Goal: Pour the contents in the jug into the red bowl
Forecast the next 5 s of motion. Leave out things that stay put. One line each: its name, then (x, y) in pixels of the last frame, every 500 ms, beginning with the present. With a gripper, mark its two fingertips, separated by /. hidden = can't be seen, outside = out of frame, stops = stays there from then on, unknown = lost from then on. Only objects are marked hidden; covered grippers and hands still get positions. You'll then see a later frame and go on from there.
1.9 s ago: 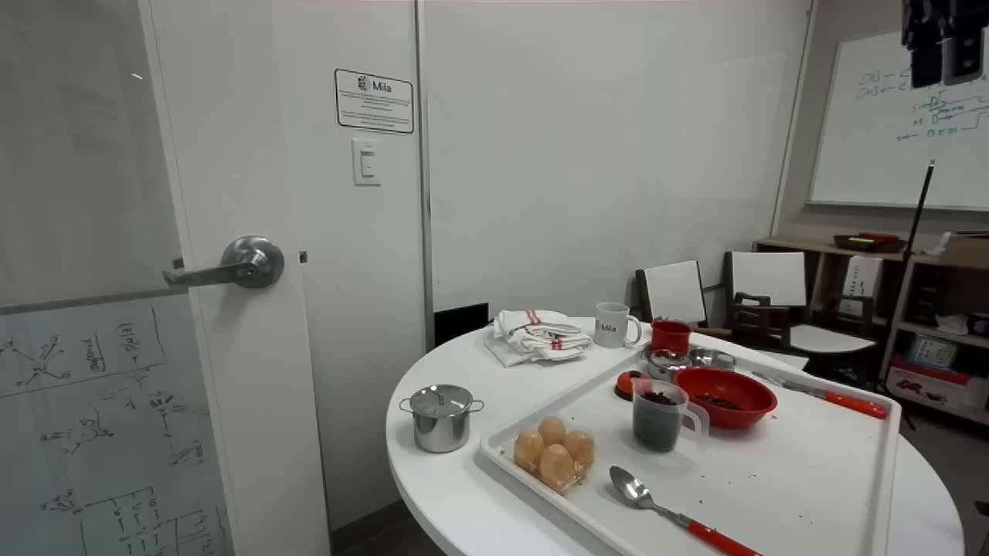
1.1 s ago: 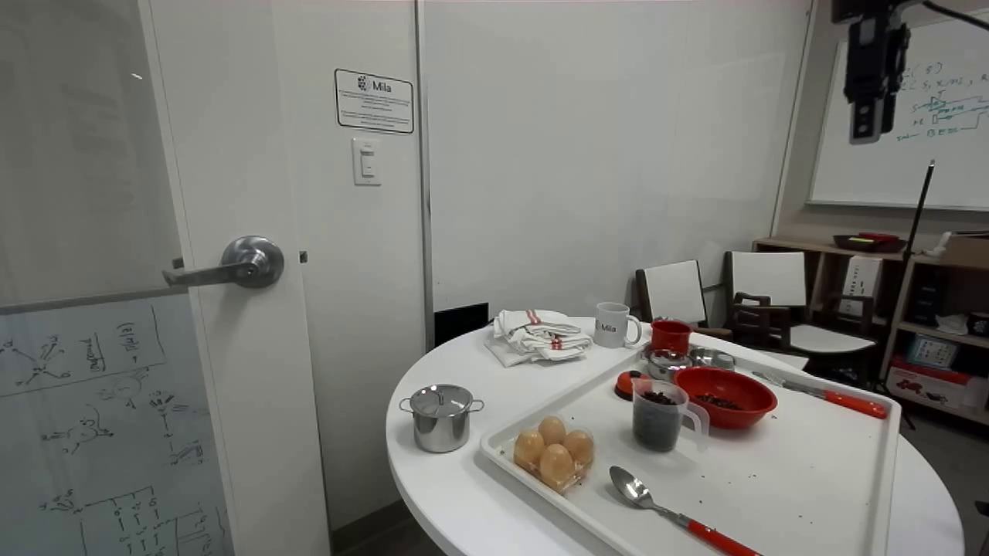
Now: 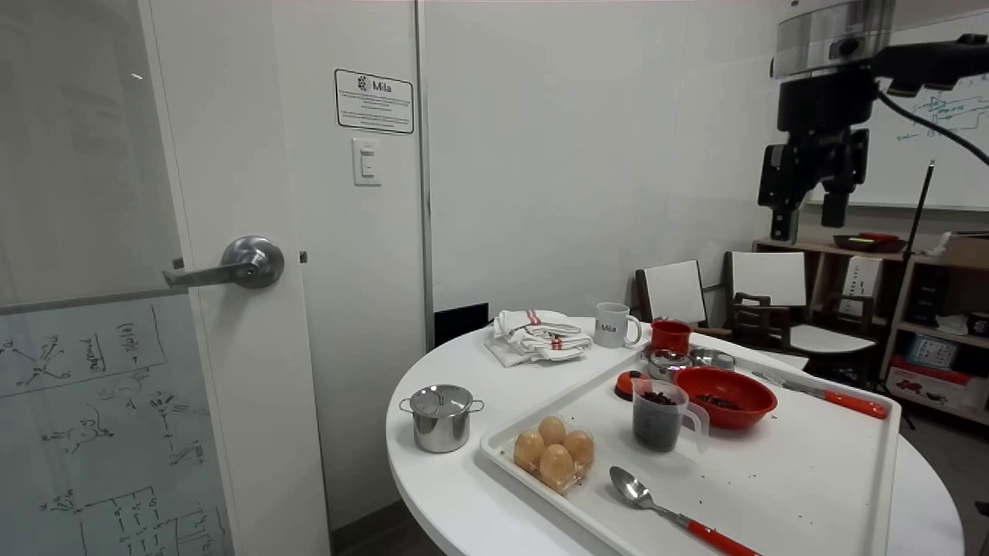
gripper: (828, 225)/(782, 242) (794, 300)/(741, 316) (796, 354)/(744, 372) (797, 383)/(747, 403) (787, 400)/(737, 423) (763, 419)/(716, 442) (747, 411)/(712, 434) (730, 409)/(690, 429) (717, 407)/(677, 426) (718, 412)/(691, 426) (708, 418)/(697, 424)

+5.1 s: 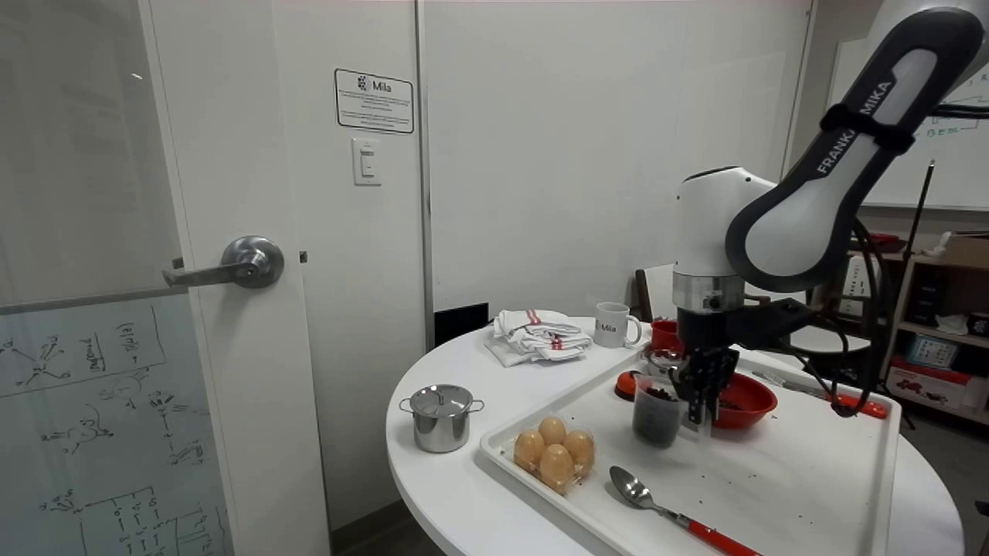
clear plastic jug: (666, 411) (673, 399) (674, 355) (694, 342) (703, 354) (709, 364) (715, 374) (720, 377) (721, 352) (723, 331) (730, 326)
gripper: (707, 418)/(697, 424) (714, 406)/(703, 412) (709, 358)/(694, 363) (725, 342)/(708, 346) (733, 351)/(716, 354) (733, 354)/(714, 353) (738, 355)/(719, 353) (746, 360)/(726, 359) (743, 327)/(724, 325) (756, 297)/(736, 294) (764, 290)/(744, 288)

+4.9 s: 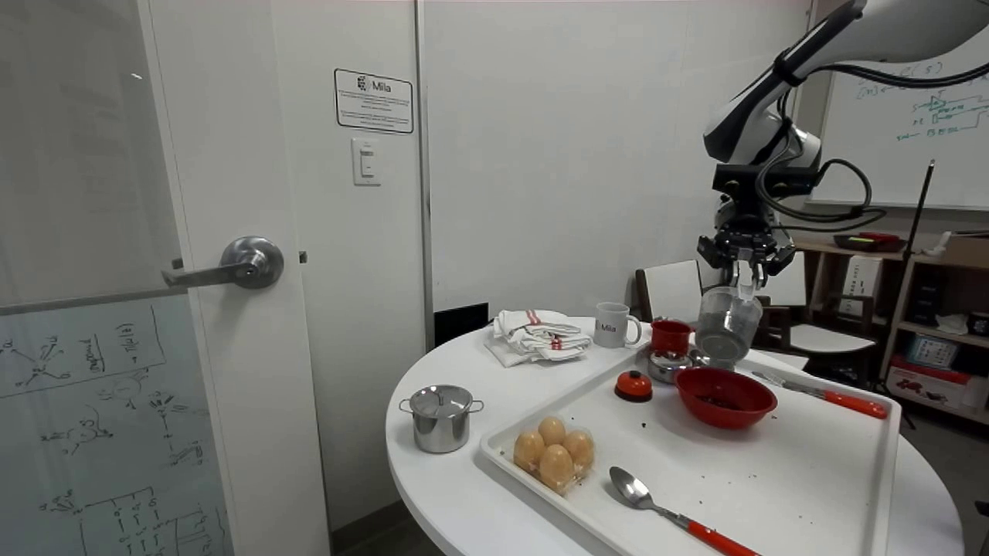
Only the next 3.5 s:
clear plastic jug: (728, 326) (743, 328) (749, 320) (749, 314) (741, 324) (724, 347) (701, 376) (686, 389)
gripper: (762, 289)/(741, 287) (781, 291)/(760, 290) (780, 281)/(759, 280) (788, 268)/(767, 265) (784, 269)/(763, 267) (759, 319)/(739, 318) (711, 359)/(693, 359) (683, 389)/(666, 388)

